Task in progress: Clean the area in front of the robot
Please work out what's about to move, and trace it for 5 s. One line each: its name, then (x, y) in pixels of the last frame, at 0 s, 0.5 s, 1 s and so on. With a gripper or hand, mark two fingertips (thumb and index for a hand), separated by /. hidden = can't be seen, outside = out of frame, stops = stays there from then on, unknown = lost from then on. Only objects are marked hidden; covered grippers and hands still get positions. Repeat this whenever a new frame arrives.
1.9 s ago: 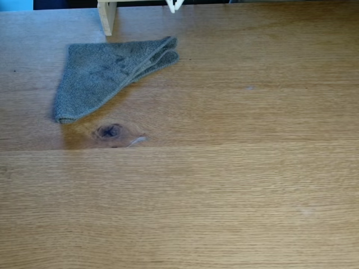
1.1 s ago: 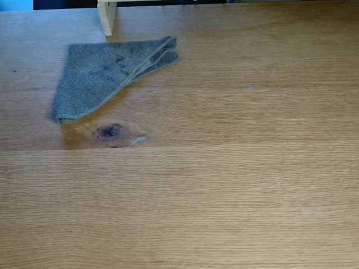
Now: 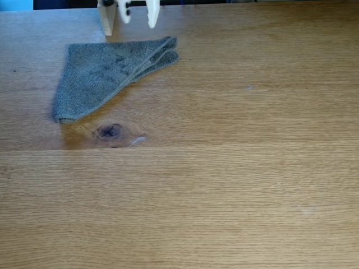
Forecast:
grey folded cloth: (105, 72) (105, 72) (104, 73) (96, 77) (88, 78) (122, 69) (201, 52) (251, 59) (265, 71) (273, 87) (233, 108)
white robot gripper: (126, 23)/(152, 28) (115, 50)/(147, 58) (111, 65)/(141, 74) (105, 69)/(116, 74) (93, 65)/(102, 69) (114, 42)/(124, 45) (187, 21)/(200, 17) (240, 39)/(251, 31) (256, 58)/(265, 48) (263, 79)/(272, 67) (228, 97)/(239, 90)
human hand: outside (351, 10)/(348, 24) (339, 25)/(334, 38) (337, 28)/(331, 42) (344, 10)/(336, 22) outside outside outside outside outside outside

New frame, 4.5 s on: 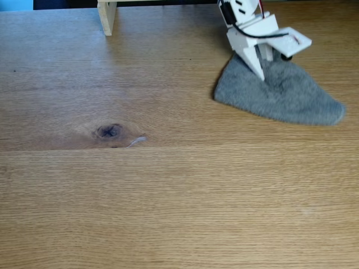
grey folded cloth: (274, 88) (230, 109) (267, 77) (274, 96) (198, 127) (173, 113) (135, 120) (111, 140) (140, 148) (159, 172) (106, 179)
white robot gripper: (264, 80)/(272, 68) (225, 98)/(237, 91) (260, 67)/(271, 58) (264, 88)/(273, 76) (197, 115)/(211, 112) (165, 86)/(178, 84) (126, 87)/(138, 87) (111, 114)/(123, 115) (140, 129)/(155, 125) (156, 154)/(173, 147) (113, 156)/(128, 155)
human hand: outside outside outside outside outside outside outside (358, 44)/(358, 59) (358, 63)/(358, 76) (358, 84)/(358, 100) (357, 72)/(356, 90)

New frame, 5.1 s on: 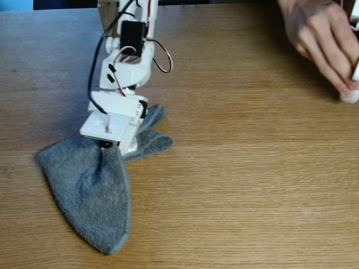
grey folded cloth: (98, 179) (137, 143) (157, 174) (126, 169) (116, 133) (108, 102) (78, 77) (76, 75) (80, 78) stops
white robot gripper: (107, 155)/(122, 155) (140, 124)/(155, 122) (157, 154)/(173, 147) (128, 148)/(144, 143) (106, 106)/(119, 105) (92, 73)/(105, 75) (69, 53)/(80, 57) (71, 51)/(95, 58) (104, 54)/(127, 59) (153, 50)/(157, 47) (166, 31)/(169, 27)
human hand: (357, 70)/(355, 88) outside (358, 98)/(358, 117) (358, 63)/(358, 81) outside outside outside outside outside outside outside

